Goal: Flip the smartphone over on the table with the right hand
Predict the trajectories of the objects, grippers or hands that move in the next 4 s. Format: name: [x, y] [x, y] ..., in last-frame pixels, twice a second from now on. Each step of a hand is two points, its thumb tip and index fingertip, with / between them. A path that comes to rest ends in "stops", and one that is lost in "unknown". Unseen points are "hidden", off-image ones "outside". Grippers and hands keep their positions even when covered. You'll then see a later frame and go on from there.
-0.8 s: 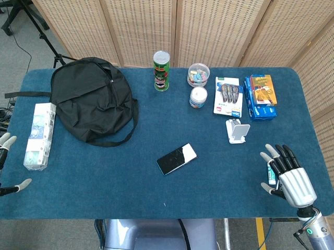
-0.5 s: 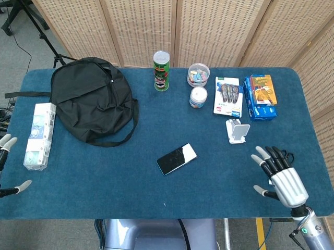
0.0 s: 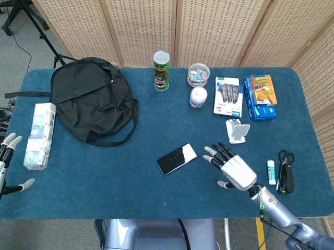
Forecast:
light blue smartphone: [177, 159] [177, 159] [177, 159] [177, 159] [175, 158] [169, 155] [161, 153] stops
right robot hand: [218, 182]/[204, 156] [199, 175]/[186, 159] [195, 170]/[184, 155] [189, 167]/[180, 154] [185, 164]/[176, 153] [177, 158]/[168, 149] [164, 152]/[154, 137] [174, 152]/[160, 128] [221, 164]/[211, 135]

